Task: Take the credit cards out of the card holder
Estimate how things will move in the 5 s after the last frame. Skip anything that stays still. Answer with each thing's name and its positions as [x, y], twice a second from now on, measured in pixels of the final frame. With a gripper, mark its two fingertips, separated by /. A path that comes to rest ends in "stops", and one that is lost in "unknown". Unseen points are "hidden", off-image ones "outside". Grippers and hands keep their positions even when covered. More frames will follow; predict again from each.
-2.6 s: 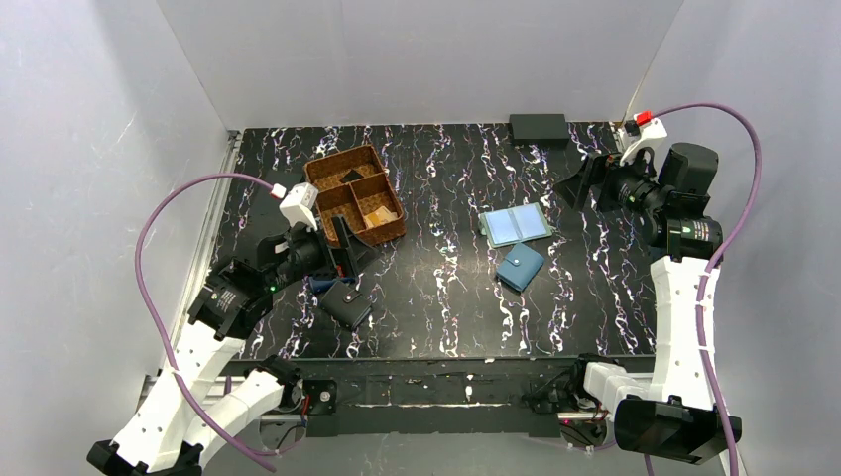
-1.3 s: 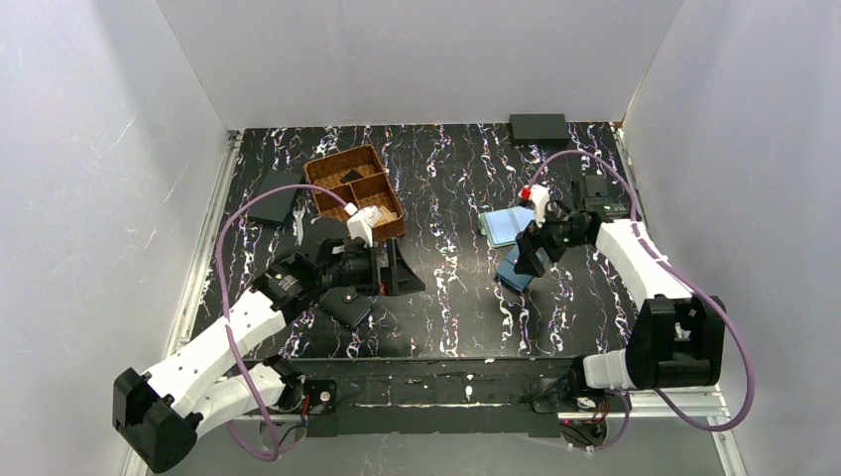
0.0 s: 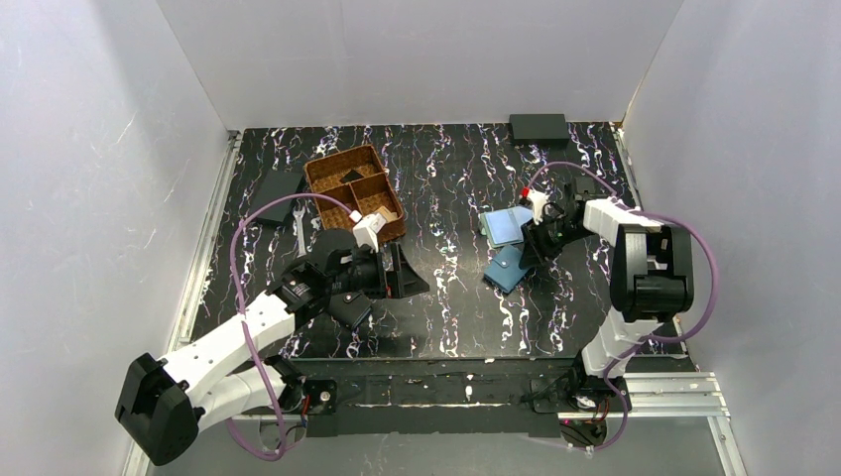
blue card holder: [507, 268] [476, 289] [462, 304] [458, 309] [457, 309] [456, 309] [455, 309] [452, 306] [449, 303] stops
robot's left gripper: [405, 287]/[429, 287] [413, 298]/[438, 300] [433, 294]/[454, 299] [441, 295]/[458, 302] [442, 297]/[454, 302] [443, 298]/[445, 298] [426, 300]/[427, 300] [432, 290]/[433, 290] [449, 285]/[450, 285] [393, 297]/[394, 297] [362, 297]/[382, 293]
robot's right gripper: [519, 266]/[526, 260] [487, 285]/[488, 283] [474, 294]/[475, 294] [473, 295]/[473, 295] [473, 295]/[473, 295] [472, 295]/[472, 295] [474, 298]/[475, 295] [485, 288]/[487, 272] [488, 292]/[490, 277] [486, 300]/[487, 285] [479, 305]/[480, 292]

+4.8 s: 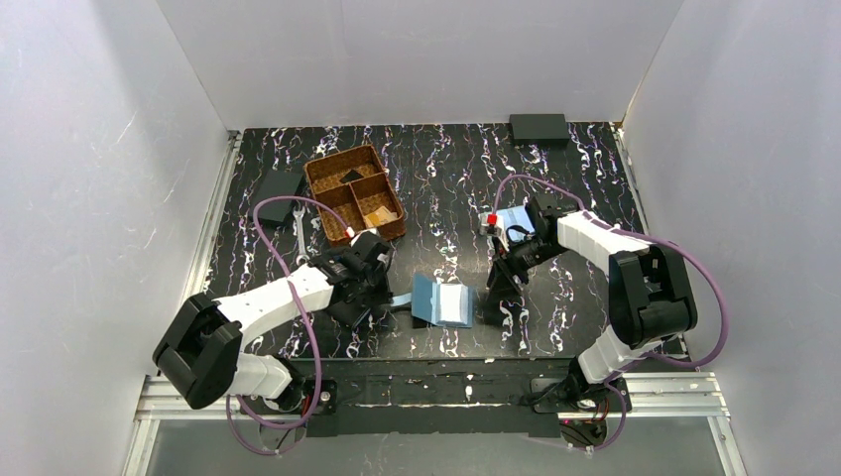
robot's left gripper: [388, 299]/[390, 299] [366, 290]/[387, 286] [430, 296]/[445, 302] [428, 299]/[444, 308] [421, 305]/[431, 308] [419, 310]/[423, 310] [419, 311]/[424, 312] [417, 314]/[436, 316] [423, 312]/[449, 312] [425, 311]/[436, 310] [424, 312]/[425, 311]
robot's right gripper: [486, 300]/[487, 285] [477, 305]/[478, 293] [455, 295]/[455, 295] [417, 293]/[417, 293] [419, 297]/[420, 295] [445, 289]/[446, 283] [455, 303]/[456, 300] [449, 305]/[450, 302] [448, 303]/[449, 300] stops

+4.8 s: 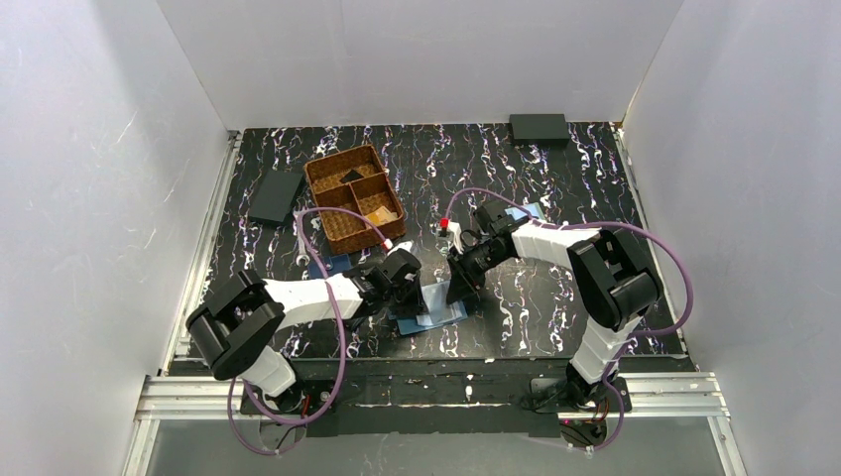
robot's right gripper: [446, 301]/[448, 296] [448, 299]/[449, 295] [445, 300]/[447, 292] [443, 303]/[446, 297] [443, 303]/[446, 296] [443, 303]/[446, 296] [439, 302]/[441, 296] [436, 304]/[437, 300] [433, 310]/[434, 306] [438, 299]/[441, 292] [441, 300]/[446, 293]

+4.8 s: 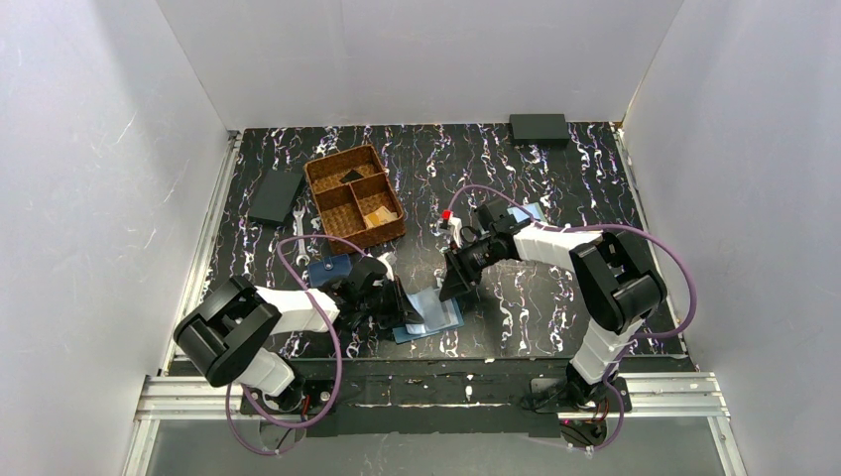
robot's left gripper: [420, 320]/[421, 319] [421, 320]/[422, 319] [422, 320]/[422, 319] [422, 320]/[422, 319] [421, 319]/[422, 319] [420, 319]/[423, 318] [417, 319]/[429, 314] [412, 320]/[431, 312] [410, 320]/[430, 308] [410, 316]/[428, 301] [413, 311]/[416, 309]
robot's right gripper: [439, 298]/[443, 291] [440, 300]/[445, 295] [438, 300]/[442, 297] [440, 298]/[445, 293] [439, 300]/[441, 297] [435, 301]/[436, 299] [428, 311]/[429, 309] [427, 312]/[428, 310] [424, 313]/[424, 310] [418, 325]/[417, 320] [419, 323]/[419, 316]

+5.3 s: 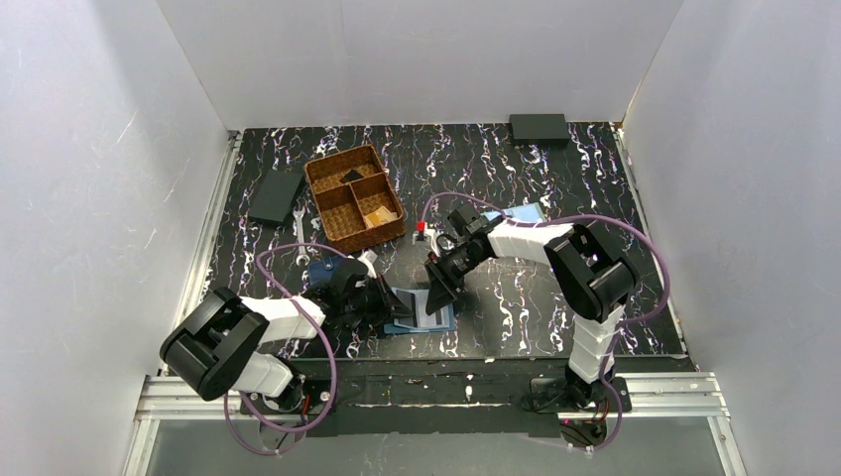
blue card holder: [420, 310] [421, 307] [422, 305] [421, 295] [420, 284] [423, 275] [428, 273] [424, 281] [413, 295] stops
black credit card: [405, 308] [407, 305] [409, 303] [410, 291] [414, 280] [419, 272] [422, 271] [427, 279] [438, 289] [442, 288] [446, 286]
robot's left gripper: [411, 313]/[412, 312] [415, 305]/[421, 302] [409, 309]/[412, 307] [411, 299]/[412, 299] [419, 281]/[419, 281] [424, 278]/[425, 278] [424, 278]/[426, 276] [416, 285]/[418, 283] [405, 293]/[406, 293] [392, 298]/[399, 292] [362, 280]/[386, 270]
robot's right gripper: [427, 311]/[430, 303] [439, 303]/[441, 294] [438, 306]/[440, 297] [433, 305]/[434, 298] [432, 286]/[432, 283] [430, 279]/[430, 278] [431, 278]/[431, 278] [434, 290]/[434, 290] [443, 297]/[443, 297] [451, 295]/[451, 295] [455, 290]/[455, 290]

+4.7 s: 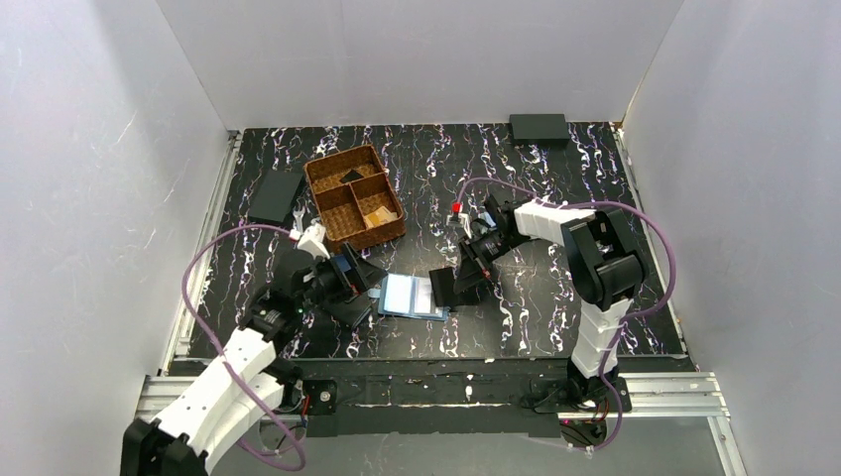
black credit card: [444, 287] [447, 285] [450, 280] [450, 278] [447, 275] [446, 266] [451, 251] hidden hidden hidden [443, 291]
robot's left gripper: [361, 283]/[386, 272] [392, 273]/[411, 267] [427, 280]/[444, 279] [446, 282]/[448, 282] [449, 281]/[449, 281] [442, 270]/[442, 269] [450, 245]/[450, 243] [450, 242]/[450, 241] [442, 256]/[438, 225] [403, 268]/[420, 269] [421, 296]/[435, 308]
robot's right gripper: [454, 290]/[454, 290] [457, 289]/[457, 289] [460, 284]/[460, 284] [461, 283]/[461, 283] [464, 285]/[462, 280] [486, 270]/[479, 236] [472, 260]/[462, 219] [462, 246]/[460, 236] [462, 241]/[462, 241] [462, 281]/[462, 281] [450, 289]/[450, 289]

